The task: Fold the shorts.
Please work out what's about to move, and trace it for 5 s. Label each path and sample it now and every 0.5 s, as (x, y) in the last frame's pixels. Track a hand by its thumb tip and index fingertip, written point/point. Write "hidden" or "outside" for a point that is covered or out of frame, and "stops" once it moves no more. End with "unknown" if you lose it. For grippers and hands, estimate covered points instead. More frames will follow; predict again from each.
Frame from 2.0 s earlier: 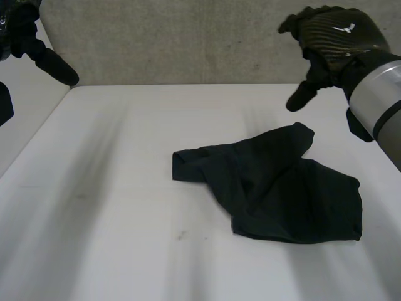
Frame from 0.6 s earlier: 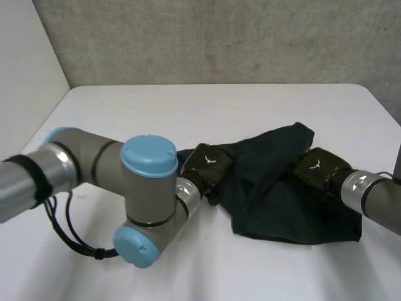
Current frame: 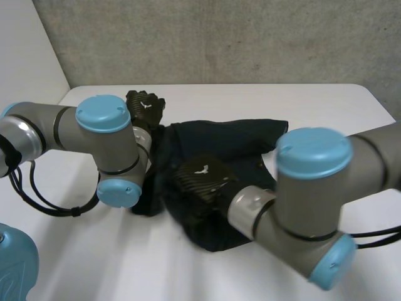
dark green shorts: (212, 179) (204, 182) (204, 182) (207, 182) (210, 177) (207, 170) (206, 167) (213, 176) (229, 66) (234, 42) (229, 125)
left robot hand: (154, 135)/(162, 102) (128, 173)/(144, 122) (130, 217)/(147, 161) (155, 219)/(170, 164) (154, 230)/(168, 191) (137, 191)/(148, 157) (135, 189)/(148, 157) (118, 205)/(130, 180) outside outside outside
right robot hand: (190, 220)/(175, 184) (273, 223)/(252, 179) (277, 236)/(254, 192) (285, 218)/(266, 191) (287, 216)/(269, 190) (294, 219)/(273, 169) (282, 199)/(264, 171) (303, 182)/(283, 162) outside outside outside

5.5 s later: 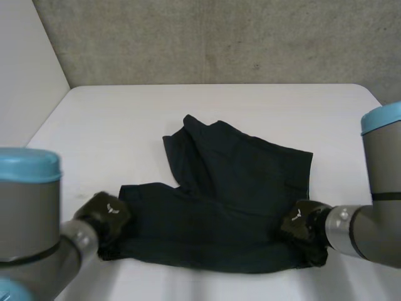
dark green shorts: (224, 207) (208, 101) (198, 77) (205, 153) (204, 172) (203, 190) (202, 197) (200, 196) (199, 197) (198, 200) (197, 202)
left robot hand: (119, 245)/(129, 226) (118, 87)/(126, 65) (111, 101)/(117, 76) (128, 182)/(137, 165) (138, 170)/(150, 151) (148, 157)/(163, 138) (142, 159)/(154, 143) (128, 165)/(139, 142) (127, 172)/(143, 137) (122, 194)/(141, 155) (116, 216)/(139, 172)
right robot hand: (301, 258)/(280, 236) (293, 91)/(279, 71) (286, 109)/(271, 85) (276, 190)/(259, 170) (281, 214)/(262, 194) (286, 237)/(266, 219) (288, 247)/(267, 228) (288, 247)/(267, 228) (288, 247)/(267, 227) (288, 246)/(266, 225) (288, 245)/(266, 223)

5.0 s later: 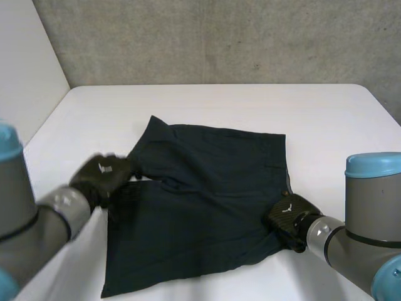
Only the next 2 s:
dark green shorts: (197, 202) (197, 202) (197, 202) (200, 198) (219, 223)
left robot hand: (116, 216)/(139, 172) (124, 272)/(147, 227) (130, 297)/(150, 257) (133, 269)/(149, 243) (98, 277)/(118, 247)
right robot hand: (288, 245)/(266, 223) (293, 231)/(273, 208) (294, 226)/(276, 202) (294, 226)/(275, 203) (340, 278)/(311, 248)

